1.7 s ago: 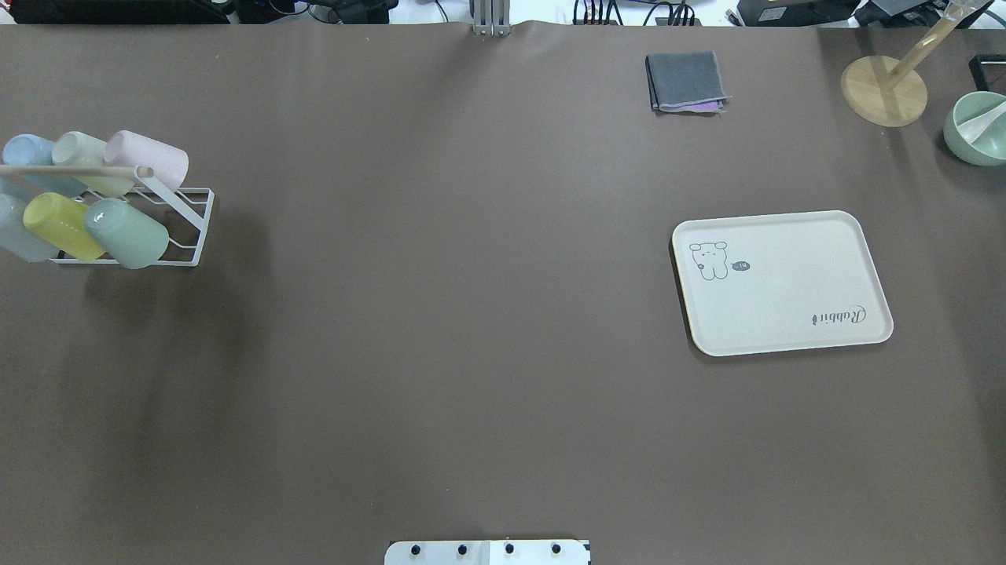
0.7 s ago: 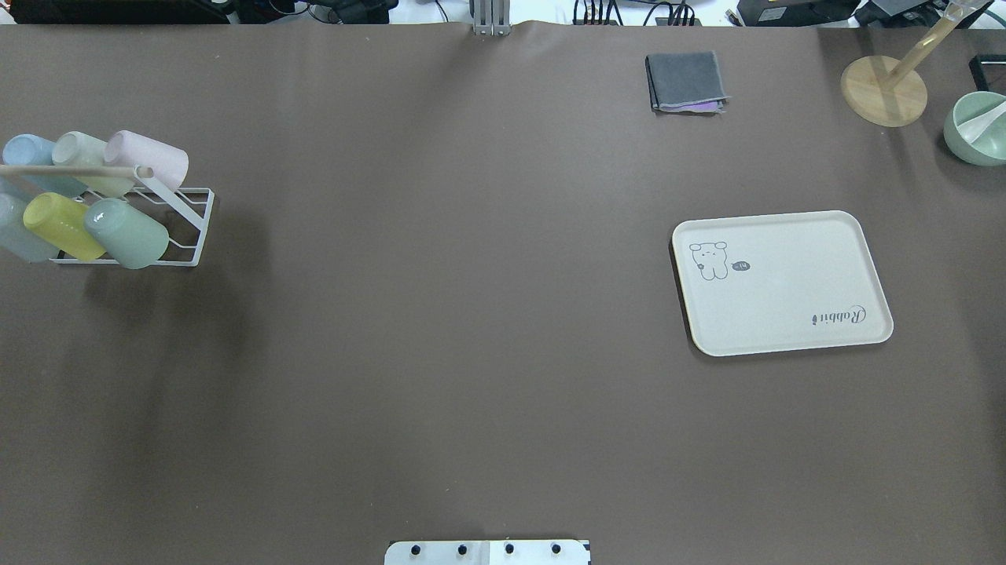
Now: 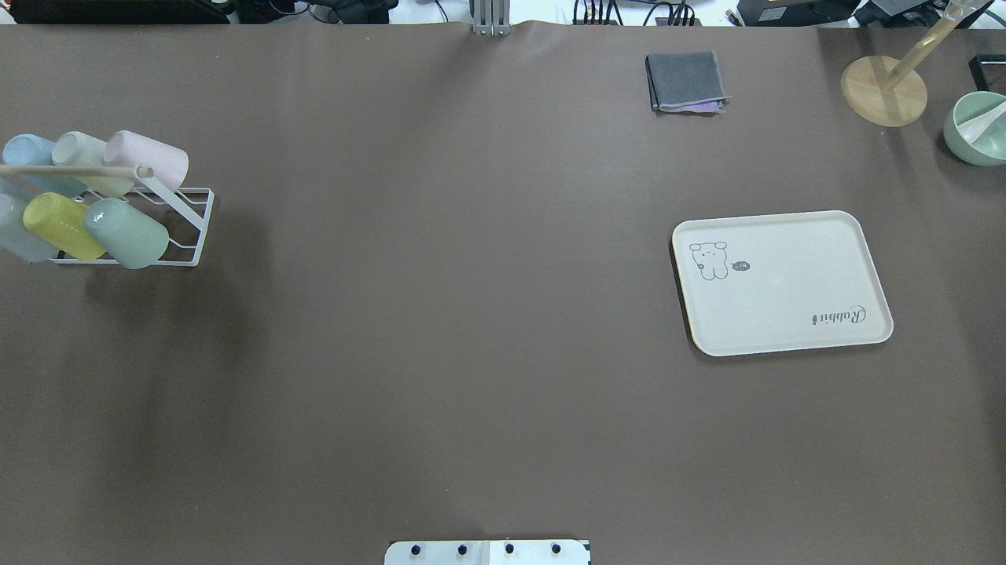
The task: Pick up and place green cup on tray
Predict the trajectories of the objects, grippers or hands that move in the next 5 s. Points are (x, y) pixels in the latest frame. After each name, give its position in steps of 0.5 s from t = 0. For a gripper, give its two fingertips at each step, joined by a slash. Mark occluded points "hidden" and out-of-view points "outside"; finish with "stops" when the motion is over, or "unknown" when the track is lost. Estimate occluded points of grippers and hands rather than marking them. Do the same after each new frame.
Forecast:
robot's left gripper: outside outside outside outside outside outside outside outside/(0, 220) outside/(22, 255) outside/(34, 267) outside/(49, 304)
robot's right gripper: outside outside outside outside (992, 297)/outside (908, 273)/(959, 273) (871, 256)/(914, 253) (862, 256)/(894, 253) (855, 257)/(884, 254) (856, 256)/(870, 255) (858, 255)/(861, 254)

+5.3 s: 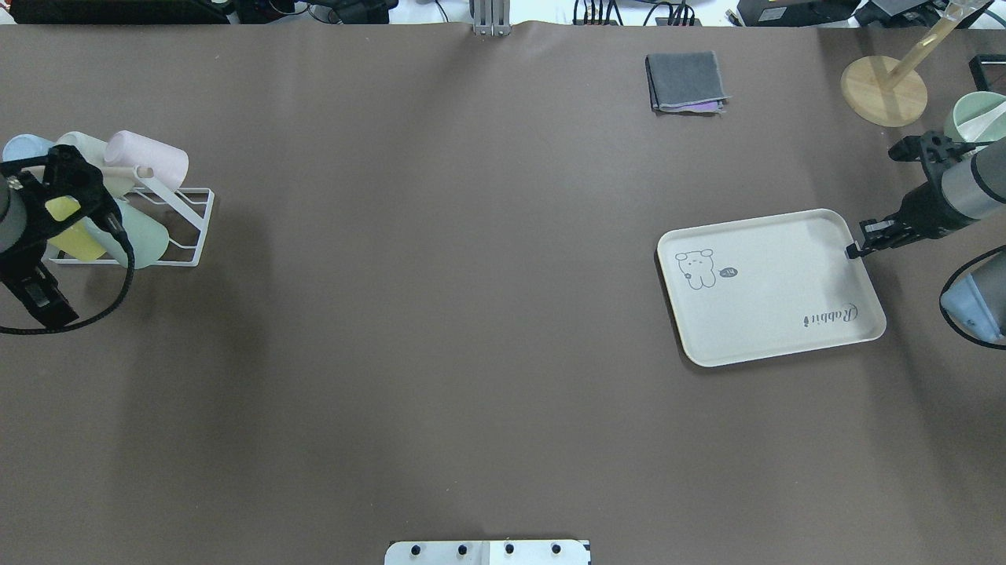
white rabbit tray: (770, 287) (643, 259) (542, 260) (475, 279) (471, 289) (480, 293) (489, 293) stops
robot's left gripper: (24, 244)/(64, 311) (88, 218)/(98, 291) (101, 241)/(91, 305) (121, 251)/(80, 301) (115, 246)/(58, 285) (131, 252)/(72, 287) (137, 249)/(76, 280) (151, 244)/(88, 269) (150, 231)/(85, 255) (153, 206)/(91, 232) (152, 198)/(90, 224)
robot's right gripper: (841, 246)/(843, 246) (753, 216)/(755, 216) (617, 236)/(620, 236) (569, 250)/(572, 250) (565, 262)/(568, 262) (578, 268)/(581, 268) (583, 254)/(609, 256) (655, 204)/(707, 197) (785, 170)/(832, 150) (932, 178)/(977, 153) outside

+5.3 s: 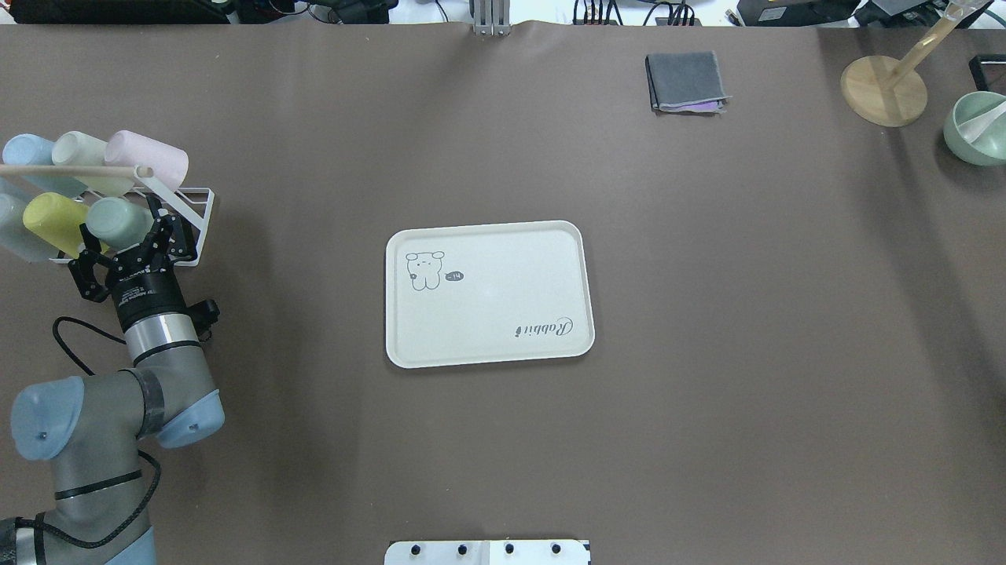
green cup: (123, 226) (120, 226) (118, 226) (117, 226) (115, 225) (110, 221) (109, 218) (102, 215) (85, 211) (62, 206) (48, 203)
robot's left gripper: (149, 197)/(87, 223) (144, 197)/(82, 223) (143, 198)/(81, 224) (141, 198)/(82, 222) (134, 197)/(87, 216) (130, 192)/(84, 212) (130, 188)/(85, 208) (123, 186)/(77, 206) (112, 183)/(65, 204) (89, 177)/(42, 199) (62, 164)/(19, 190)

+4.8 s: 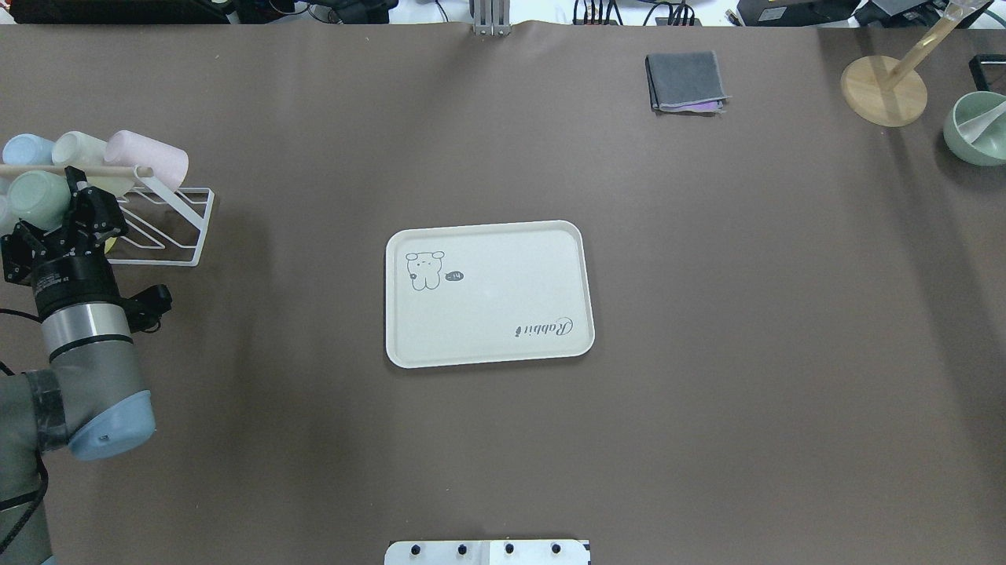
green cup: (42, 201) (61, 207) (79, 214) (115, 229) (163, 245) (264, 251) (364, 256) (438, 262) (491, 264) stops
robot's left gripper: (70, 168)/(25, 193) (41, 155)/(8, 187) (69, 164)/(62, 205) (120, 186)/(137, 231) (176, 231)/(205, 274) (272, 225)/(305, 268) (367, 236)/(403, 275) (428, 243)/(463, 280) (492, 249)/(523, 282) (493, 255)/(522, 286) (485, 246)/(514, 274)

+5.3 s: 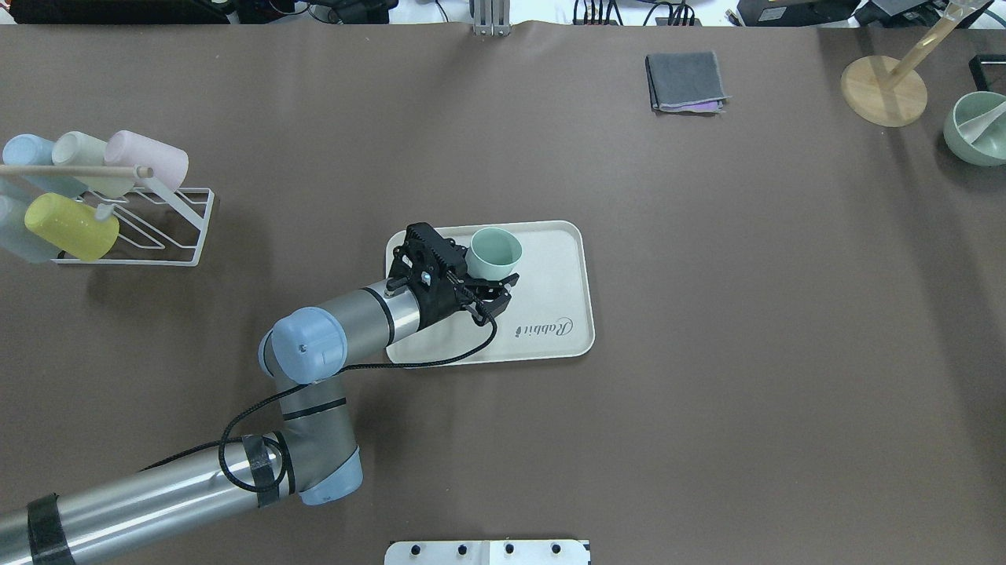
green cup: (492, 256) (499, 264) (505, 274) (505, 274) (503, 274) (491, 280) (479, 287) stops
robot's left gripper: (488, 249)/(517, 277) (495, 257)/(523, 286) (502, 266)/(529, 297) (501, 260)/(527, 293) (494, 255)/(527, 296) (491, 253)/(527, 297) (476, 249)/(513, 293) (478, 239)/(517, 285) (469, 223)/(515, 275) (427, 195)/(478, 247) (397, 199)/(445, 247)

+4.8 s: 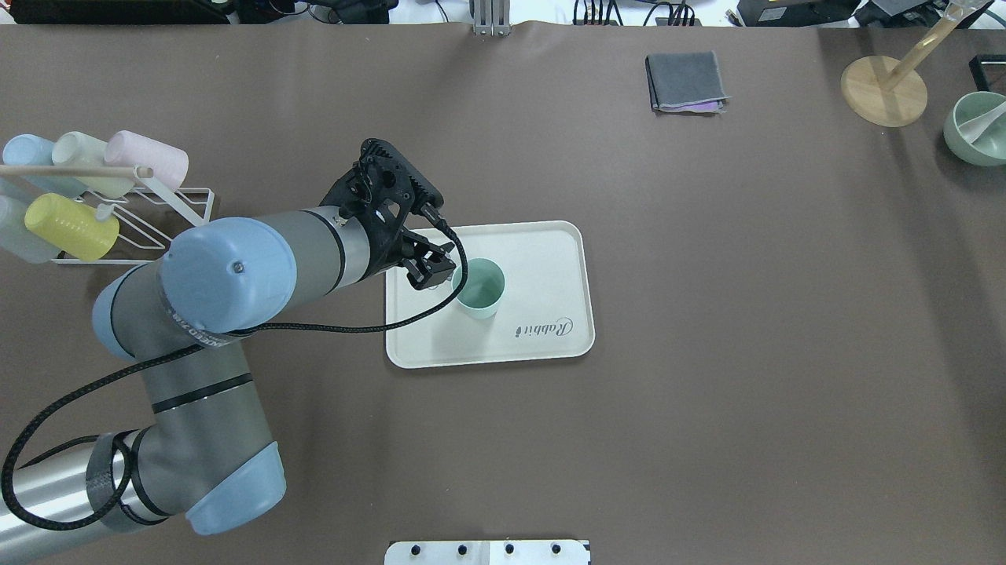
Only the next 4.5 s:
robot's left gripper: (400, 197)/(449, 246) (363, 179)/(413, 225) (207, 111)/(268, 143) (31, 70)/(105, 91) outside outside outside outside stops

